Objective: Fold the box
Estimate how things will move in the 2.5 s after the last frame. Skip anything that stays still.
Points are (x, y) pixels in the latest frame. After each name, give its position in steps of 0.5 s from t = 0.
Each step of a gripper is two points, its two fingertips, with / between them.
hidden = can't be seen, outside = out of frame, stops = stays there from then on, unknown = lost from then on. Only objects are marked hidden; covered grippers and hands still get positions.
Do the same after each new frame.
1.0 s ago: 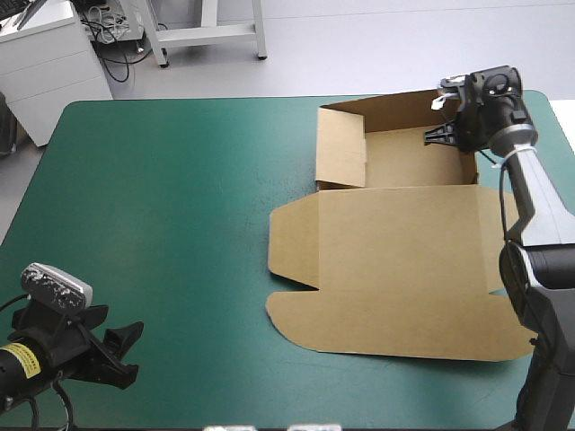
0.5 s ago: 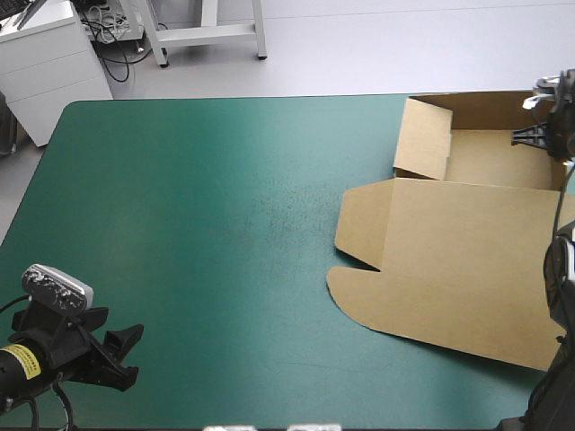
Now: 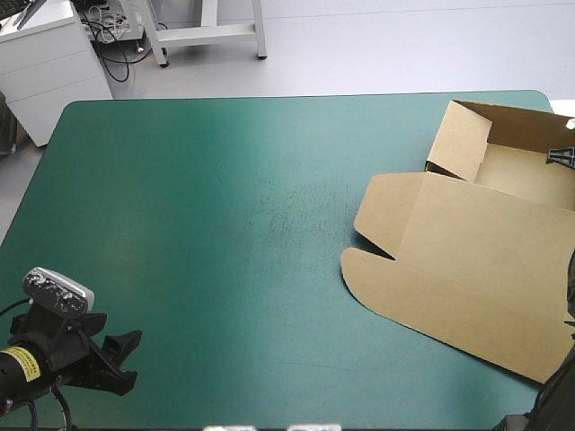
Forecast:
left gripper: (141, 332)/(137, 374) (141, 332)/(136, 374) (137, 328)/(135, 370) (130, 302)/(131, 349) (132, 288)/(133, 337) (128, 283)/(132, 335)
right gripper: (573, 183)/(573, 185) (563, 185)/(573, 188) (558, 145)/(573, 150) (481, 84)/(495, 68) (468, 211)/(475, 164) (457, 335)/(464, 285)

